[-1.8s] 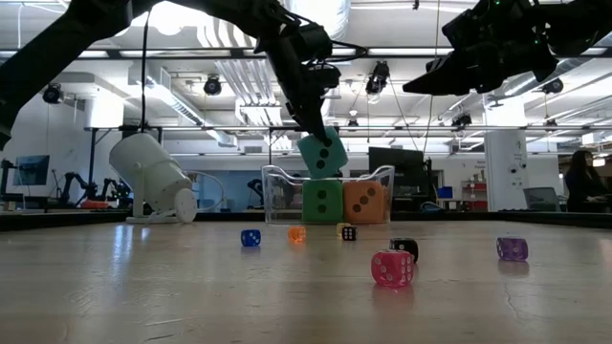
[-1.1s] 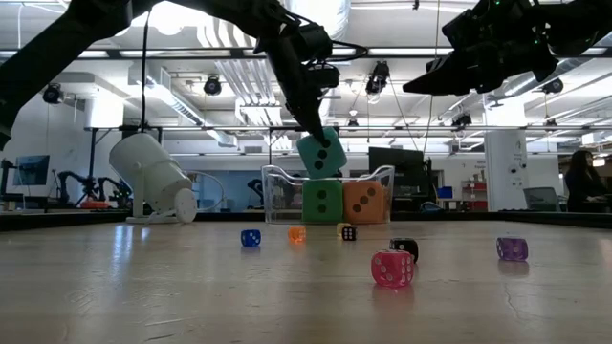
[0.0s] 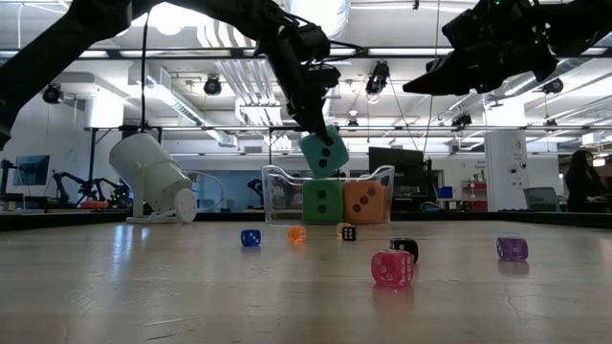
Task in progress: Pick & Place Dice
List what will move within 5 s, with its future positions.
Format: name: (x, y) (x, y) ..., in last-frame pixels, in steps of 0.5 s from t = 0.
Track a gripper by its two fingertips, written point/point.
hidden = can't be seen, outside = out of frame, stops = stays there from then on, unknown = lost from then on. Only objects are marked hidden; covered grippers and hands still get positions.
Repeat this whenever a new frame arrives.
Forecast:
robot's left gripper: (318, 139)/(324, 139) (317, 138)/(324, 139) (318, 138)/(325, 138) (318, 139)/(324, 139) (317, 139)/(323, 139) (319, 138)/(323, 139) (321, 137)/(325, 138) (321, 137)/(326, 139) (323, 136)/(328, 137) (323, 134)/(326, 136) (311, 119)/(315, 118)
robot's right gripper: (403, 89)/(403, 89) (403, 89)/(403, 89) (377, 73)/(377, 73) (336, 104)/(336, 104) (318, 126)/(318, 126) (322, 132)/(322, 132) (319, 125)/(319, 125) (315, 132)/(315, 132) (317, 139)/(317, 139) (322, 124)/(322, 124) (343, 112)/(343, 112)

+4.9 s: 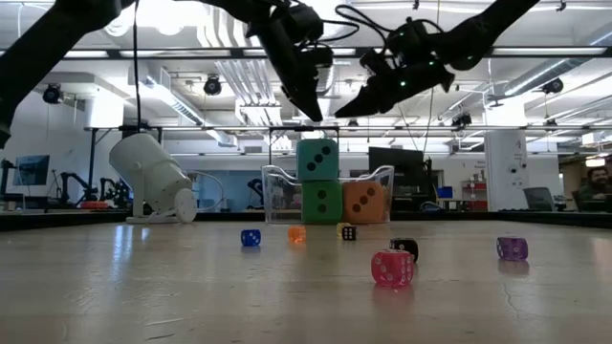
robot's left gripper: (316, 121)/(319, 121) (296, 106)/(298, 100) (282, 82)/(281, 72) (244, 69)/(231, 48) (166, 85)/(126, 58) (150, 111)/(103, 93) (148, 110)/(96, 83) (25, 90)/outside outside outside outside
robot's right gripper: (335, 116)/(335, 116) (378, 92)/(378, 92) (399, 71)/(399, 71) (407, 58)/(407, 58) (411, 65)/(411, 65) (413, 72)/(413, 72) stops

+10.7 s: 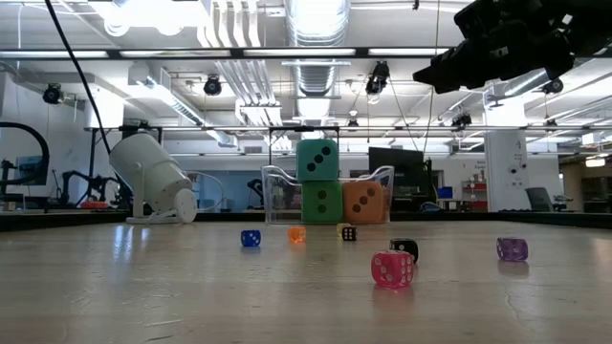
large green foam die: hidden hidden hidden hidden (24, 158) (121, 161) (212, 151) (269, 153) (279, 175) stops
robot's left gripper: outside outside outside outside (33, 140)/outside (159, 146)/(142, 145) (218, 134)/(234, 131) (261, 145)/(297, 126) (263, 170)/(303, 153) stops

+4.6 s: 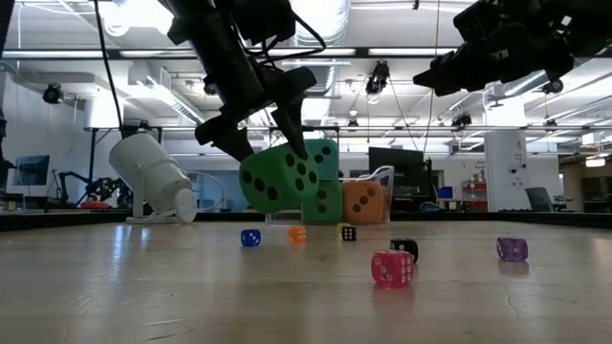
large green foam die: (279, 178) (279, 178) (279, 177) (280, 176) (286, 174) (293, 171) (308, 162) (304, 179) (299, 180) stops
robot's left gripper: (263, 172)/(302, 156) (263, 172)/(302, 156) (264, 171)/(303, 155) (265, 171)/(305, 154) (256, 175)/(297, 159) (262, 175)/(303, 158) (289, 162)/(330, 137) (282, 170)/(325, 164) (286, 167)/(324, 161) (288, 165)/(323, 160) (291, 163)/(324, 158)
robot's right gripper: (414, 81)/(414, 81) (413, 78)/(413, 78) (413, 78)/(413, 78) (413, 79)/(413, 79) (413, 79)/(413, 79) (413, 79)/(413, 79) (413, 79)/(413, 79) (413, 82)/(413, 82) (413, 82)/(413, 82) (412, 80)/(412, 80) (397, 83)/(397, 83)

